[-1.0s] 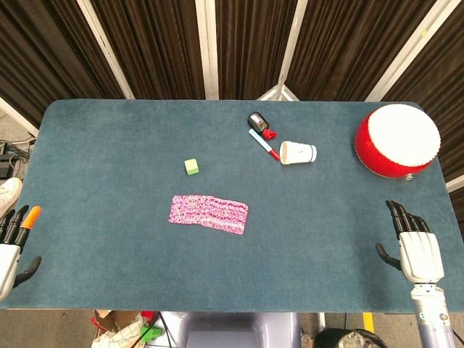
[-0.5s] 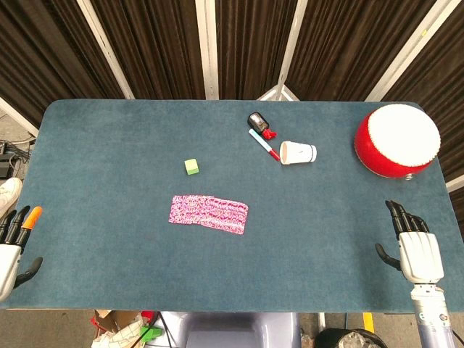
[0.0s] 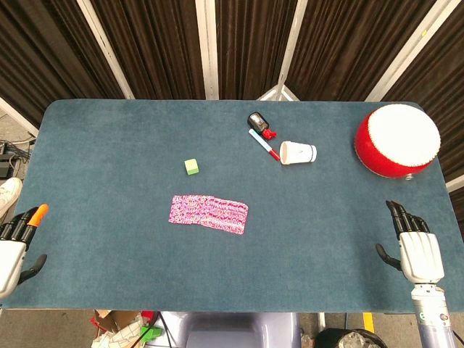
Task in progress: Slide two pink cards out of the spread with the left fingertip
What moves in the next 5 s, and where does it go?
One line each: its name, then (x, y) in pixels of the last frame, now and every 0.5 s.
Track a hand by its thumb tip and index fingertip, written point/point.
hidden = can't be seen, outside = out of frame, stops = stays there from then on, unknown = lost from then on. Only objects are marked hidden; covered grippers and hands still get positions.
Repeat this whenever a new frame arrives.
pink patterned playing card: (179, 209) (179, 209) (179, 209) (179, 209) (179, 209) (179, 209) (175, 208) (151, 207) (128, 209) (122, 211) (122, 211)
left robot hand: (45, 255)/(46, 206) (54, 238)/(59, 192) (93, 223)/(108, 193) (127, 214)/(143, 192) (152, 218)/(167, 198) (162, 222)/(179, 204) (159, 223)/(175, 204) (137, 223)/(151, 203) (114, 224)/(127, 204) (111, 223)/(125, 201) (134, 217)/(150, 195)

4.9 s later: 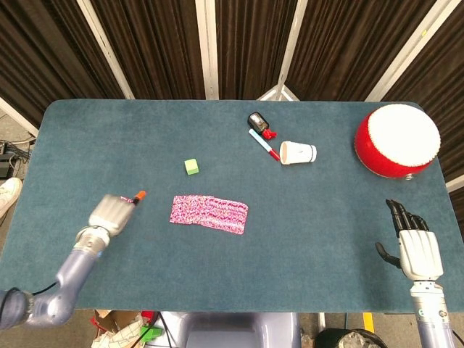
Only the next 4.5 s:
pink patterned playing card: (181, 210) (181, 210) (181, 210) (178, 206) (168, 196) (160, 181) (159, 170) stops
left robot hand: (128, 215)/(144, 193) (160, 222)/(176, 202) (165, 223)/(179, 203) (165, 221)/(178, 202) (156, 212)/(168, 192) (149, 198)/(159, 177) (138, 178)/(159, 167) (138, 172)/(163, 160) (130, 193)/(143, 162) (93, 223)/(106, 175)

